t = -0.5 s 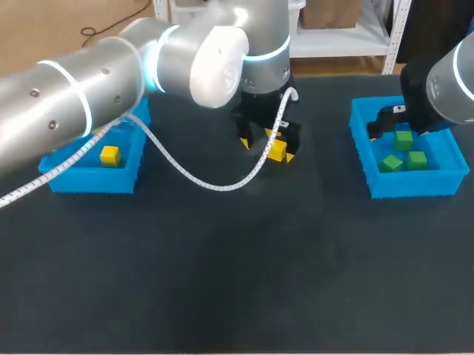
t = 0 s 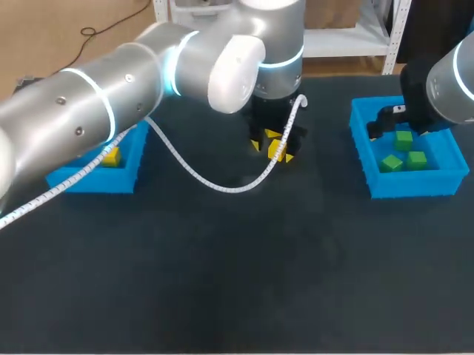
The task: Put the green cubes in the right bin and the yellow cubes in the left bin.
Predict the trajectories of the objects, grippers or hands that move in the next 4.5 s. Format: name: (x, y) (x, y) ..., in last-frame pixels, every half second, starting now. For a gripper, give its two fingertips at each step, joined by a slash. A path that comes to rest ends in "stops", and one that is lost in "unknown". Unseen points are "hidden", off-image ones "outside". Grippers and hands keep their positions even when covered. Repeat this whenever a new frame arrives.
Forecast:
yellow cube: (277, 150) (215, 122) (154, 94) (110, 111) (78, 159) (78, 159) (78, 159) (78, 159) hidden hidden
robot's left gripper: (259, 149)/(285, 159) (266, 137)/(277, 143) (176, 91)/(190, 96) (59, 119)/(80, 122) (104, 101)/(149, 108) (205, 104)/(240, 122) (240, 115)/(260, 140) (256, 117)/(275, 138) (263, 126)/(272, 136) (262, 121)/(269, 129)

